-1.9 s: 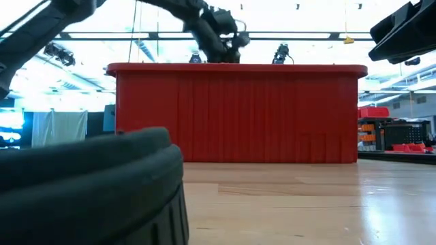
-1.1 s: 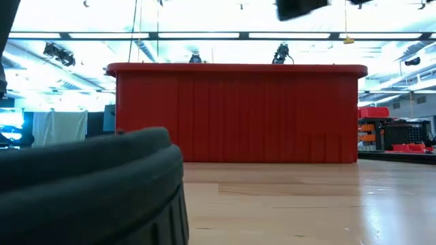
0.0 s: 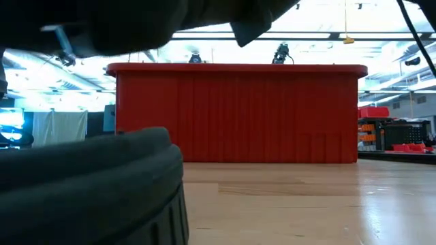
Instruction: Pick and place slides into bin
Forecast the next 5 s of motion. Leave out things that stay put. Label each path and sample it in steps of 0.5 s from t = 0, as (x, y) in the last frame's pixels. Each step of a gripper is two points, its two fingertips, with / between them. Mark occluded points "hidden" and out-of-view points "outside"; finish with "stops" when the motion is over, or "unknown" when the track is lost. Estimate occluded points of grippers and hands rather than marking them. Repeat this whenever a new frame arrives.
black slide sandal: (86, 191) (82, 191) (77, 189) (68, 161) (54, 134) (45, 167) (38, 193) (38, 193) (38, 193) (40, 194) (44, 195)
robot's right gripper: outside outside outside outside outside outside outside outside (202, 118)/(173, 112) (180, 50)/(166, 53) (176, 24)/(166, 31)

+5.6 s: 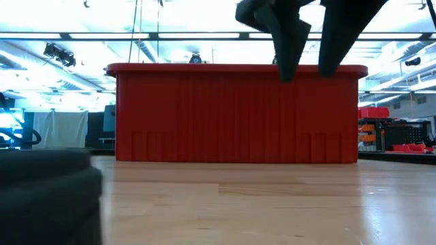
black slide sandal: (49, 197) (52, 192) (52, 192) (52, 192) (92, 192) (142, 192) (196, 192) (212, 193) (194, 178) (226, 135) (302, 82)
robot's left gripper: outside outside outside outside outside outside outside outside outside outside (236, 48)/(264, 5)
robot's right gripper: (323, 75)/(288, 78) (267, 36)/(249, 38) outside outside/(335, 6) outside outside stops

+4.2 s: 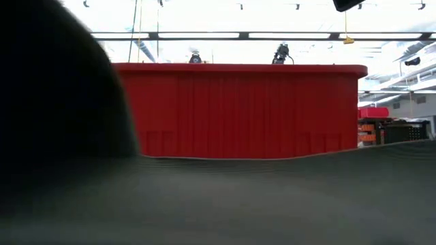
black slide sandal: (181, 167) (256, 114) (322, 66) (350, 37) hidden hidden hidden hidden hidden hidden hidden
robot's left gripper: outside (91, 73)/(128, 17) (303, 24)/outside (337, 15)/(337, 14) outside (253, 37)/(253, 37) (246, 98)/(246, 98) (245, 105)/(246, 101) (244, 101)/(246, 90) (261, 31)/(260, 22) outside

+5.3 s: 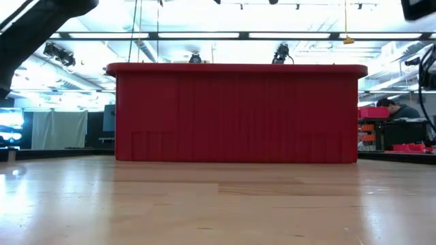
robot's right gripper: outside outside outside outside/(398, 9) (432, 2)/(398, 15) outside/(375, 10) outside/(350, 6) (351, 28)/(340, 42) (370, 6)/(353, 24) (369, 12)/(350, 28) (368, 11)/(350, 28)

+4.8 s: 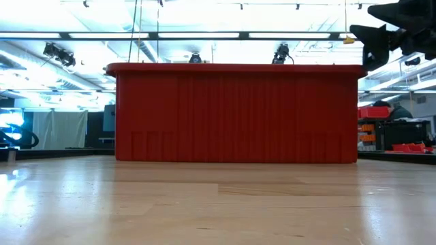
robot's left gripper: outside outside outside (128, 16)/(128, 12) (123, 25)/(122, 22) (123, 29)/(123, 26) (123, 29)/(123, 26) (123, 33)/(122, 29) stops

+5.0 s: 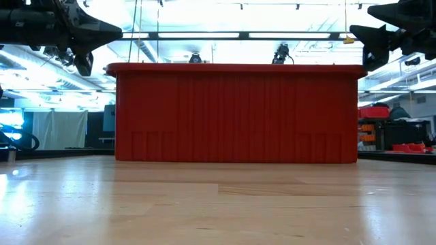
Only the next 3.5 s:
robot's left gripper: (123, 33)/(122, 30) (123, 32)/(122, 29) (121, 42)/(120, 40) (111, 41)/(110, 39) (106, 49)/(105, 47) stops

